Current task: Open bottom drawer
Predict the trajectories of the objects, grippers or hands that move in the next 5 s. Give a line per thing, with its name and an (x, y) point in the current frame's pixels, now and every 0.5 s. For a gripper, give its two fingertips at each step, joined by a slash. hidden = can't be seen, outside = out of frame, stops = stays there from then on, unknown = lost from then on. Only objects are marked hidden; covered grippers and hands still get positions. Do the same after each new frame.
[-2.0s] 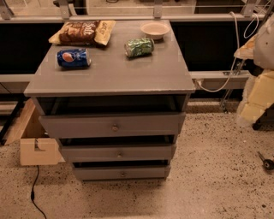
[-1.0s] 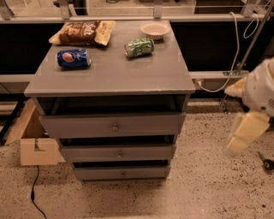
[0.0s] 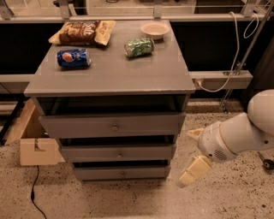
robot gripper with yellow fingers: (187, 133)/(179, 185) (186, 142)/(181, 191) (181, 156)/(180, 201) (172, 162)/(174, 204) (167, 166)/(170, 206) (163, 169)/(168, 206) (157, 169)/(165, 204) (151, 168)/(161, 201) (147, 166)/(155, 199) (146, 163)/(153, 196) (146, 163)/(153, 195)

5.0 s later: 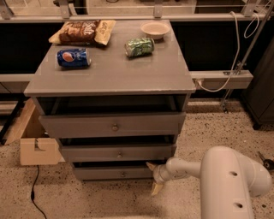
gray wooden drawer with round knob: (122, 170) (122, 170) (122, 170) (122, 174) (122, 177) (122, 178) (122, 177) (122, 177) (122, 177) (122, 180) (121, 184)
robot gripper with yellow fingers: (146, 163)/(153, 195) (148, 161)/(153, 192) (148, 160)/(150, 186) (150, 168)/(151, 183) (152, 176)/(153, 186) (152, 176)/(153, 186) (152, 176)/(152, 185) (150, 170)/(153, 197) (148, 175)/(154, 208) (149, 180)/(151, 204) (149, 187)/(150, 204)

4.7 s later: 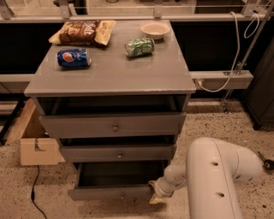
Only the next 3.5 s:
gray wooden drawer with round knob: (122, 181) (121, 185) (121, 189) (121, 189) (121, 191) (120, 192) stops
robot gripper with yellow fingers: (149, 182)/(150, 202) (150, 189)/(151, 205) (150, 196)/(152, 207) (151, 197)/(152, 209) (152, 199)/(152, 211) (152, 201)/(152, 213) (152, 202)/(152, 214) (153, 203)/(153, 215)

